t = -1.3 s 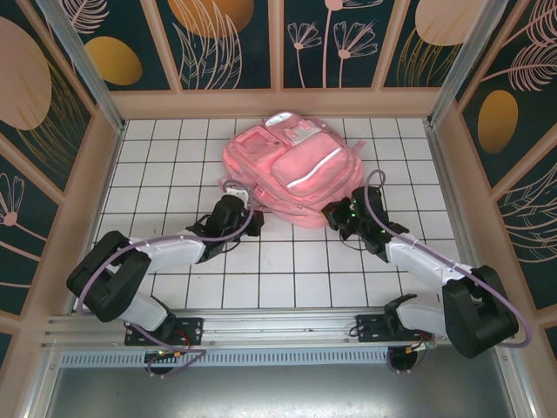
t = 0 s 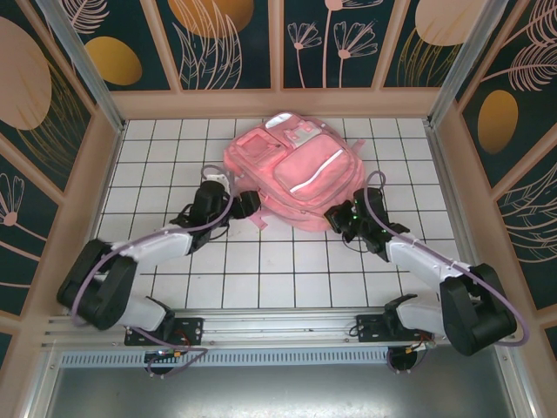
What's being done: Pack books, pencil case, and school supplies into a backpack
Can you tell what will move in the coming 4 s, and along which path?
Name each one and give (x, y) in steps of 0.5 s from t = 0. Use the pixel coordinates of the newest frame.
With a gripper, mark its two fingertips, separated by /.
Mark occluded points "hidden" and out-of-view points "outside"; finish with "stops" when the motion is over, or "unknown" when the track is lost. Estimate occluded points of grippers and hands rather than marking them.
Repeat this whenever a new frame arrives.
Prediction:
pink backpack: (294, 171) (282, 180) (274, 184) stops
robot's left gripper: (241, 196)/(258, 193) (198, 173)/(227, 167) (187, 171)/(219, 165) (187, 167)/(220, 165) (140, 196)/(169, 183) (142, 204)/(172, 195) (148, 188)/(179, 182) stops
robot's right gripper: (329, 209)/(329, 210) (284, 218)/(285, 218) (244, 222)/(255, 230) (249, 196)/(272, 200) (351, 176)/(382, 182) (400, 197)/(427, 213) (385, 184)/(413, 193) stops

